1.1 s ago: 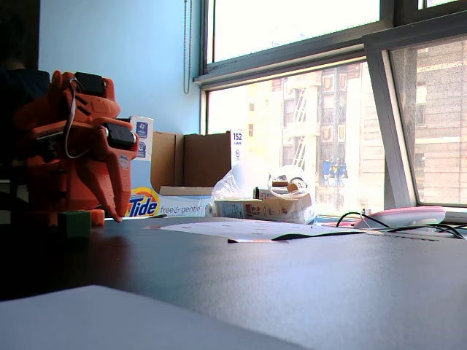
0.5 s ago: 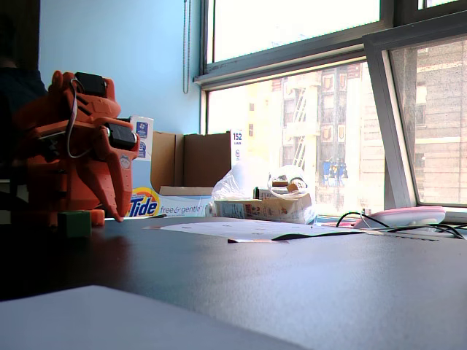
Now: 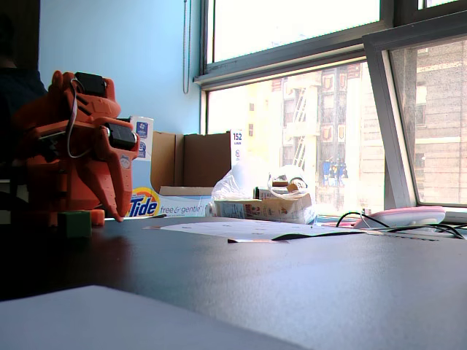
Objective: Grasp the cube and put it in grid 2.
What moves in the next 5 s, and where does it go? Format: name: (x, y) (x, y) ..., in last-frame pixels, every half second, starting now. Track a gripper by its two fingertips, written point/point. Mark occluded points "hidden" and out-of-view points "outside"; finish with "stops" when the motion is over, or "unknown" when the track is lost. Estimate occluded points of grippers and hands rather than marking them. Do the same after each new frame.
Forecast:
green cube: (74, 225) (74, 225) (74, 225) (74, 225) (74, 225) (74, 225) (74, 225) (74, 223) (79, 203) (132, 173) (215, 144)
orange robot gripper: (120, 221)/(123, 217) (120, 221)/(123, 217) (120, 221)/(123, 217) (111, 213)/(119, 208) (97, 210)/(107, 205) (84, 212)/(92, 209) (71, 215)/(77, 214) (67, 221)/(66, 220) (70, 202)/(69, 200) (119, 171)/(127, 168) (197, 141)/(219, 137)

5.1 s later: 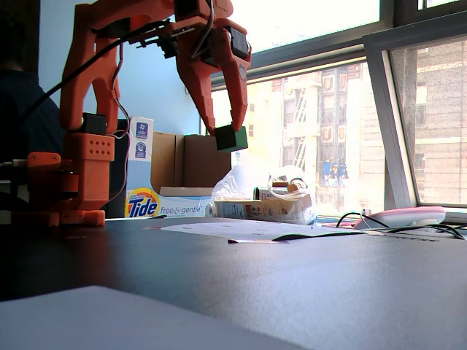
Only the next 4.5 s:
green cube: (231, 139) (261, 166) (278, 189) (282, 211) (283, 223) stops
orange robot gripper: (213, 135)/(237, 131) (245, 163)/(270, 161) (263, 187)/(287, 185) (268, 208)/(292, 208) (268, 205)/(304, 203) (247, 162)/(304, 150) (166, 112)/(217, 79) (108, 195)/(144, 166) (116, 217)/(137, 201) (120, 220)/(126, 214)

